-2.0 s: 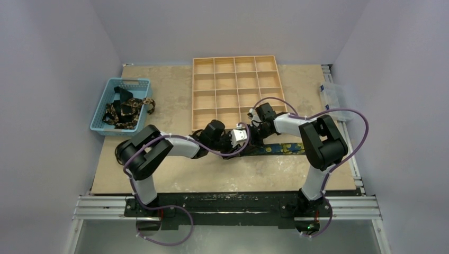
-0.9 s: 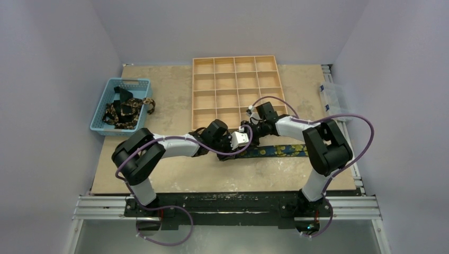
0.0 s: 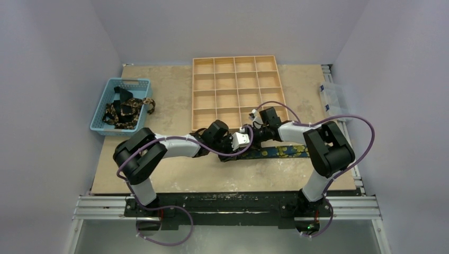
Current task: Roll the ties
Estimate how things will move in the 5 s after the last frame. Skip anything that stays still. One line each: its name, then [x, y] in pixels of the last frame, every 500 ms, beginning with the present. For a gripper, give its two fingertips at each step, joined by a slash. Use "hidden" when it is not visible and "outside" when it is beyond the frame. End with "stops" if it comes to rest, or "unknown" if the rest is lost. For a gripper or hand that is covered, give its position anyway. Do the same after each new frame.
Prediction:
robot's left gripper: [234, 152]/[235, 158] [235, 153]/[236, 158] [235, 153]/[236, 158] [233, 153]/[235, 162] [233, 152]/[235, 163] [237, 150]/[239, 160] [238, 151]/[239, 158] [237, 152]/[238, 158] [236, 152]/[238, 159] [231, 137]/[238, 154] [226, 125]/[235, 143]

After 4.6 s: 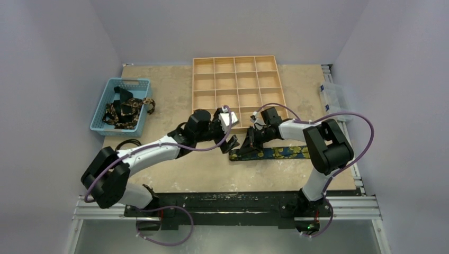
robot's left gripper: [230, 125]/[239, 143] [223, 138]/[231, 155] [232, 149]/[236, 162] [237, 151]/[238, 155] [236, 154]/[237, 158] [235, 153]/[236, 159] [233, 154]/[235, 160] [230, 148]/[234, 162] [217, 144]/[221, 157] [216, 149]/[220, 162] [219, 151]/[222, 162]
robot's right gripper: [239, 154]/[240, 155] [240, 155]/[241, 155] [243, 156]/[244, 156] [243, 156]/[244, 156] [242, 153]/[247, 154] [231, 154]/[239, 157] [227, 156]/[235, 160] [225, 157]/[233, 160] [225, 157]/[232, 160] [226, 158]/[233, 160] [230, 158]/[235, 159]

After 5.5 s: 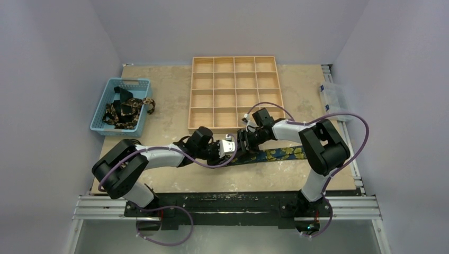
robot's left gripper: [226, 158]/[227, 164] [227, 158]/[228, 164] [227, 159]/[228, 166] [228, 158]/[229, 165] [226, 155]/[229, 167] [229, 155]/[231, 163] [231, 156]/[232, 162] [231, 156]/[233, 162] [230, 150]/[234, 167] [238, 152]/[240, 162] [233, 155]/[234, 161]
robot's right gripper: [233, 157]/[239, 159] [228, 154]/[233, 156] [229, 158]/[235, 160] [230, 158]/[233, 159] [234, 160]/[234, 160] [234, 158]/[235, 159] [236, 153]/[242, 155] [234, 155]/[236, 156] [243, 157]/[244, 157] [244, 157]/[245, 157] [241, 151]/[249, 153]

